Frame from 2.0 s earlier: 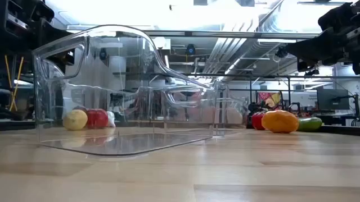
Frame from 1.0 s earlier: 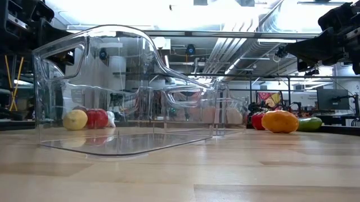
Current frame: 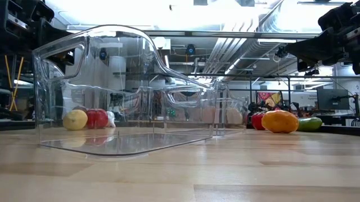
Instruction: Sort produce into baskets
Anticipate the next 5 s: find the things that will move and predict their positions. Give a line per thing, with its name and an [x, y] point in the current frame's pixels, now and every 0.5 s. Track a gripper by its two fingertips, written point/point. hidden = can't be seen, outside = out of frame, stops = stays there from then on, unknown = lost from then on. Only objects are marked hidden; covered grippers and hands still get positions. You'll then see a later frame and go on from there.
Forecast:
orange pumpkin: [280, 122] [280, 122] [280, 122] [280, 122] [280, 122] [280, 122] [280, 122] [280, 122] [278, 122] [274, 122] [269, 122]
robot's right gripper: [286, 50]/[286, 50] [286, 50]/[286, 50] [286, 50]/[286, 50] outside [274, 25]/[274, 25] [269, 67]/[280, 70] [265, 84]/[275, 88] [278, 102]/[280, 102] [277, 107]/[278, 108] [282, 119]/[283, 119] [269, 121]/[270, 121]

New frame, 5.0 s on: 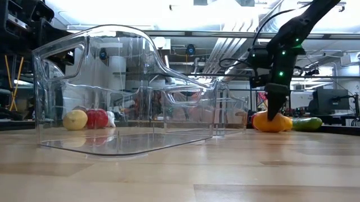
orange pumpkin: [269, 122] [273, 120] [252, 59] [235, 59] [218, 59] [201, 84] [188, 119] [190, 119] [192, 120] stops
robot's right gripper: [269, 121]/[270, 121] [274, 124]/[276, 123] [243, 60]/[250, 66] [213, 60]/[219, 70] [204, 57]/[211, 69] [202, 52]/[211, 71] [219, 19]/[225, 45] outside/[344, 49] outside outside outside

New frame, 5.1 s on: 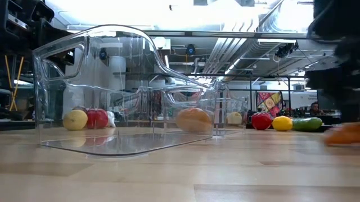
orange carrot: [349, 135] [305, 85] [241, 66] [218, 100] [218, 124] stops
green cucumber: [307, 124] [307, 124] [307, 124] [307, 124] [307, 124] [307, 124] [306, 124] [301, 120] [282, 100] [263, 79] [245, 67]
yellow lemon: [282, 123] [282, 123] [282, 123] [282, 123] [282, 123] [282, 123] [279, 123] [275, 123] stops
robot's right gripper: outside/[352, 134] [307, 85]/[304, 82] [223, 51]/[227, 55] [212, 61]/[223, 71] [251, 72]/[266, 76] [288, 98]/[306, 93] [296, 115]/[314, 108] [296, 131]/[314, 123] [302, 130]/[312, 125] [305, 102]/[314, 97] [228, 58]/[236, 64]

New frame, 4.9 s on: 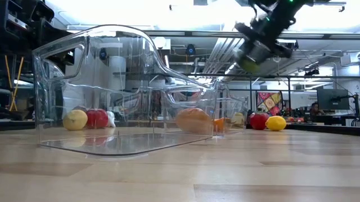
orange pumpkin: [193, 120] [191, 120] [188, 120] stops
green cucumber: [247, 63] [235, 83] [222, 104] [210, 125] stops
robot's left gripper: [86, 41]/[86, 41] [86, 41]/[86, 41] [86, 41]/[86, 41] outside [98, 1]/outside [114, 66]/[121, 63] [112, 100]/[119, 99] [105, 106]/[112, 107] [101, 109]/[111, 111] [100, 112]/[112, 114] [102, 120]/[112, 122]
robot's right gripper: [239, 63]/[247, 67] [212, 68]/[225, 79] [193, 27]/[200, 44] [190, 18]/[196, 37] [192, 16]/[198, 33] [194, 20]/[199, 36] [197, 38]/[204, 53] [199, 43]/[207, 56] stops

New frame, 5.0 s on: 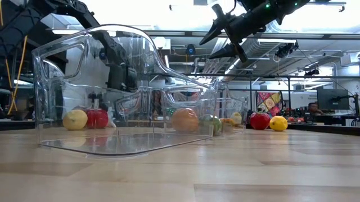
white garlic bulb: [109, 119] [125, 94] [165, 63] [205, 67] [221, 117] [224, 127] stops
robot's left gripper: [102, 120]/[112, 122] [114, 102]/[120, 102] [172, 62]/[176, 57] [198, 60]/[206, 51] [158, 63]/[168, 59] [96, 91]/[110, 90] [84, 95]/[104, 94] [78, 100]/[97, 100] [67, 105]/[89, 106] [67, 104]/[90, 105] [67, 115]/[90, 118]
robot's right gripper: [200, 45]/[209, 58] [200, 45]/[209, 58] [206, 43]/[214, 55] [216, 34]/[223, 46] [216, 35]/[224, 47] [216, 37]/[224, 48] [218, 40]/[227, 51] [219, 42]/[227, 53] [219, 43]/[228, 54] [220, 46]/[229, 56] [221, 47]/[230, 57]

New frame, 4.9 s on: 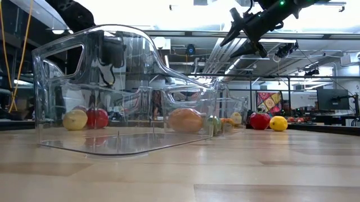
pale yellow potato: [75, 120] [78, 120] [111, 58] [134, 12] [153, 91] [147, 114] [134, 117] [121, 120] stops
robot's left gripper: [66, 112]/[88, 115] [66, 122]/[87, 126] [109, 70]/[122, 65] [140, 21]/[137, 1] [165, 25]/outside [145, 37]/[145, 15] [129, 48]/[139, 32] [131, 51]/[141, 35] stops
robot's right gripper: [221, 47]/[230, 57] [221, 47]/[230, 57] [218, 42]/[226, 55] [209, 12]/[214, 31] outside/[214, 20] outside/[237, 25] outside outside outside outside [350, 64]/[343, 64]

